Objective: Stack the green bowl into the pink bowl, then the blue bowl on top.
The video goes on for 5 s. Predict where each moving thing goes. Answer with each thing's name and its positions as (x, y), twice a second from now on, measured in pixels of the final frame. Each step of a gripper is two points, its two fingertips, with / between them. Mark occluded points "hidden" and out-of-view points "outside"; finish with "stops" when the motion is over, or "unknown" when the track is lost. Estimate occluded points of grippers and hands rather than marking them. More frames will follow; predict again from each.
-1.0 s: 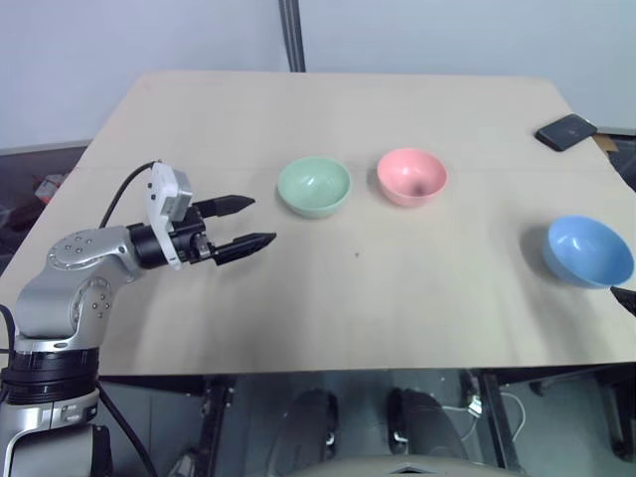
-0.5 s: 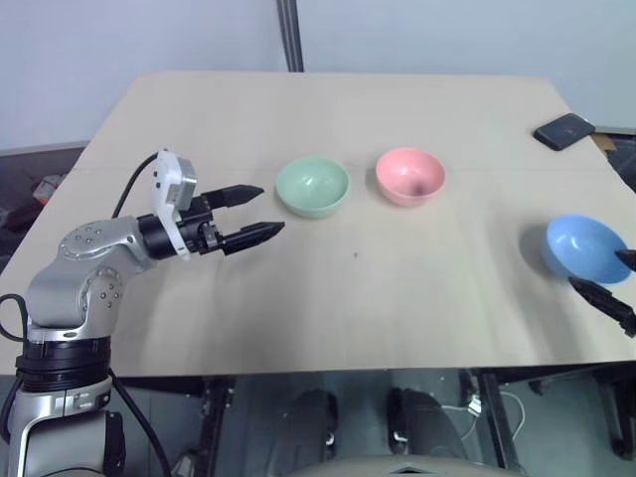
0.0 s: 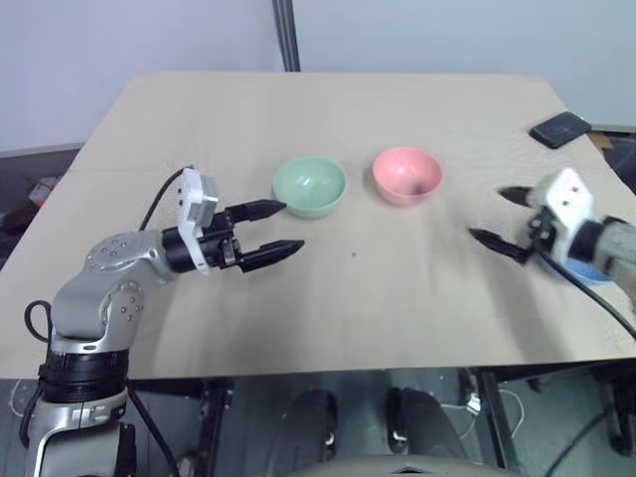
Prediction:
pink bowl: (409, 177) (406, 175) (397, 179) (387, 237) stops
green bowl: (311, 187) (311, 187) (311, 187) (311, 187) (311, 187) (310, 186) (364, 210) (390, 233) stops
blue bowl: (586, 250) (586, 250) (586, 250) (586, 250) (586, 250) (586, 250) (586, 250) (584, 249) (580, 245) (542, 237) (451, 227)
left gripper: (287, 205)/(305, 242) (266, 227)/(286, 267) (259, 227)/(285, 264) (255, 204)/(287, 236) (300, 191)/(313, 219) (318, 202)/(320, 218) (366, 219)/(364, 242) (363, 210)/(362, 247) (308, 198)/(318, 235) (290, 216)/(299, 254) (289, 225)/(298, 263)
right gripper: (498, 191)/(468, 230) (410, 186)/(401, 213) (402, 202)/(392, 216) (393, 255)/(395, 286) (427, 217)/(405, 261) (472, 222)/(437, 259) (502, 221)/(463, 253) (536, 231)/(497, 255) (561, 235)/(533, 249) (523, 232)/(508, 248) (445, 227)/(433, 256)

